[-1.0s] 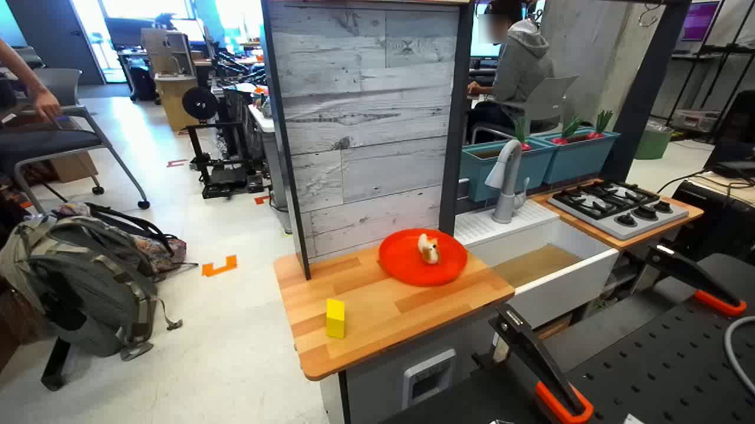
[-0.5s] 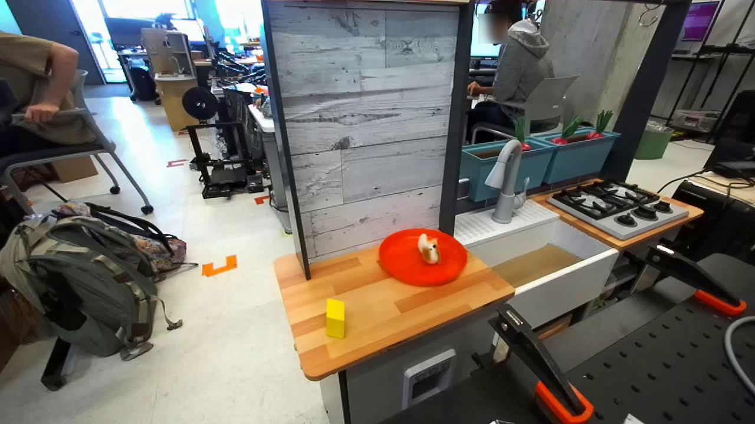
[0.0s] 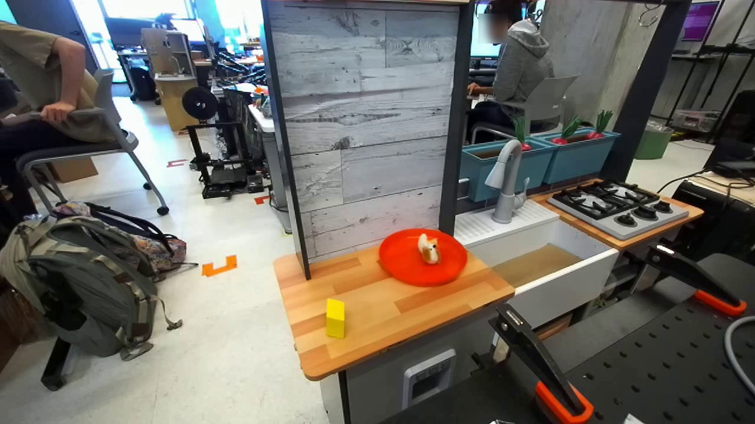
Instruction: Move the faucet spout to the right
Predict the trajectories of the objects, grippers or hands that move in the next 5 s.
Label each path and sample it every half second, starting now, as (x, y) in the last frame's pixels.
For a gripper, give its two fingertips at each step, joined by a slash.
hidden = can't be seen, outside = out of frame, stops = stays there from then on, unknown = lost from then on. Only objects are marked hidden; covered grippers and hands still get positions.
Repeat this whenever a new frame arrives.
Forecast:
gripper: outside outside outside (592, 76)/(531, 65) (539, 120)/(493, 103) (531, 137)/(491, 119) (529, 153)/(491, 135) (515, 162)/(493, 151) (509, 162)/(499, 158) (517, 163)/(507, 159) (529, 163)/(519, 160)

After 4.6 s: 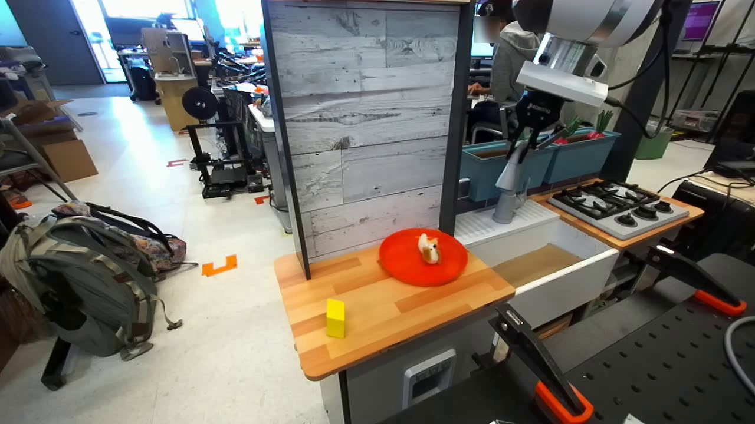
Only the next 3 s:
gripper: (519, 163)/(509, 159) (532, 163)/(521, 160) (542, 163)/(531, 162) (547, 162)/(536, 162) (563, 162)/(538, 162) (580, 161)/(539, 162) (578, 156)/(538, 157)

